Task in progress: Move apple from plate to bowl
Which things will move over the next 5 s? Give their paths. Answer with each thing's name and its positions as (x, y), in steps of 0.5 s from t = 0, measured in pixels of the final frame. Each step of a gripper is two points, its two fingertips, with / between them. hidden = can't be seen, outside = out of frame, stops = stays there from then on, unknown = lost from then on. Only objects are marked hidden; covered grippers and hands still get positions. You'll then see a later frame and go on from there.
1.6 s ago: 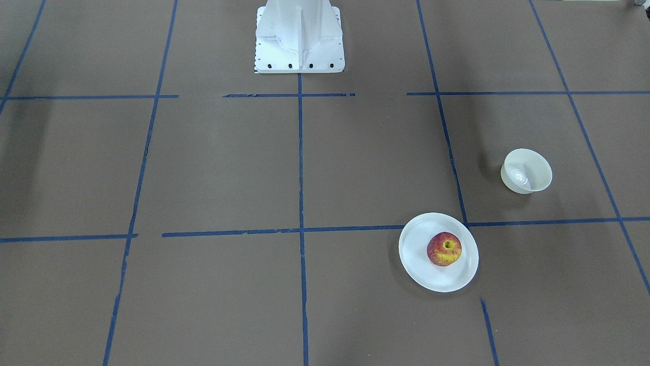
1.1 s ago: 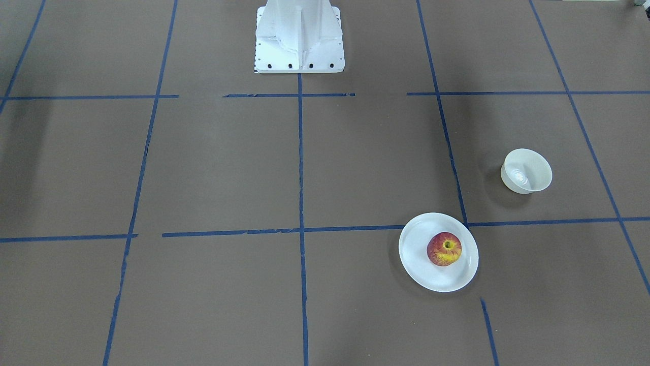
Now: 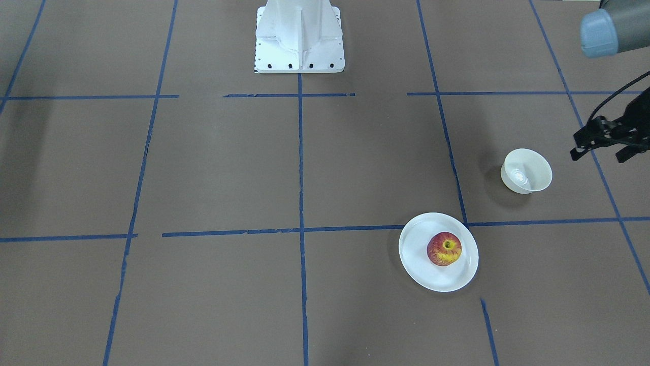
red-yellow apple: (444, 249) (444, 249) (444, 249) (444, 249) (444, 249) (444, 249) (461, 254) (500, 214) (540, 163) (529, 162) (527, 163)
robot's left gripper: (618, 159)/(576, 157) (552, 201)/(510, 202) (494, 231)/(456, 236) (475, 246)/(438, 252) (467, 246)/(431, 251) (456, 245)/(422, 249) (460, 252)/(434, 255) (504, 223)/(476, 226) (547, 160)/(519, 162) (533, 162)/(509, 165) (531, 163)/(507, 166)

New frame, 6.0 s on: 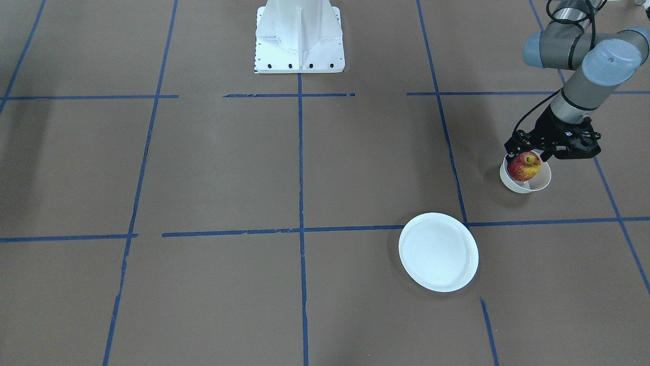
robot's left gripper: (540, 160)/(508, 161) (576, 151)/(538, 148) (642, 145)/(598, 135) outside outside stops

